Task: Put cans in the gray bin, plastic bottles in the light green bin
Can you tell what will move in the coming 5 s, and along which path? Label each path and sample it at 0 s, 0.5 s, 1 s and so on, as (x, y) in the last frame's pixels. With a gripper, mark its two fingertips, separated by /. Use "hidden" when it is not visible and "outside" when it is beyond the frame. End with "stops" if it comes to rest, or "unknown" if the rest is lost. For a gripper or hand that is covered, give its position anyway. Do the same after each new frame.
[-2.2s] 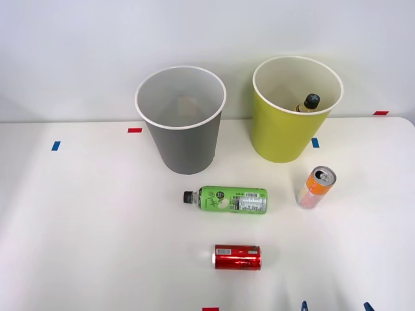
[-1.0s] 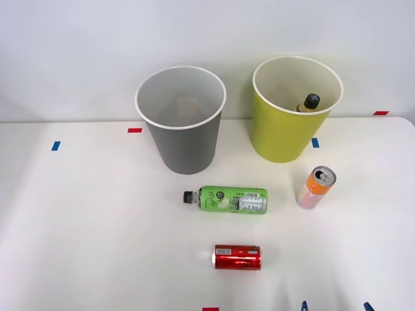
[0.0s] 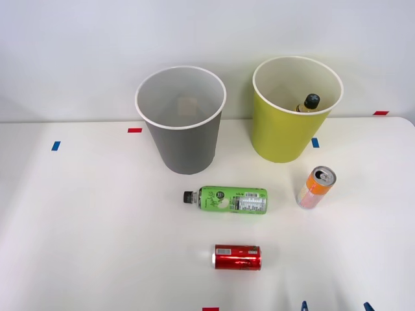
robot's right gripper: (307, 305)/(365, 306) (307, 305)/(365, 306) (306, 304)/(363, 306) (304, 264)/(357, 268) (302, 224)/(351, 230) (299, 196)/(344, 201) (296, 183)/(340, 187) (296, 174)/(339, 177) (296, 172)/(339, 175) (312, 173)/(325, 174) (310, 174)/(317, 175)

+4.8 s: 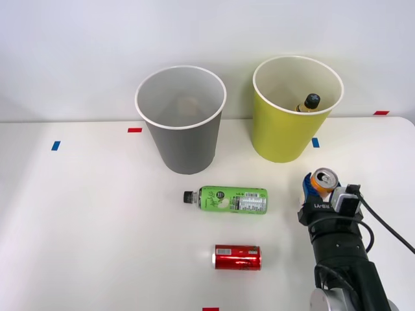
orange and pink can: (319, 189) (306, 184) (287, 156) (242, 114) (196, 71) (178, 59) (178, 115) (175, 133) stops
robot's right gripper: (314, 174)/(324, 175) (306, 169)/(307, 169) (287, 142)/(288, 142) (250, 72)/(251, 72) (193, 47)/(194, 47) (166, 41)/(168, 41) (152, 37)/(180, 33) (150, 38)/(191, 27) (180, 62)/(222, 47) (241, 116)/(281, 99) (297, 179)/(337, 169)

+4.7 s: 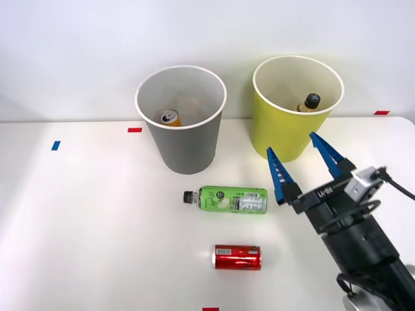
robot's right gripper: (268, 145)/(307, 131) (315, 196)/(356, 191) (333, 223)/(376, 224) (335, 232)/(382, 236) (327, 277)/(383, 277) (320, 308)/(376, 306) outside/(374, 310) (315, 310)/(371, 309) stops

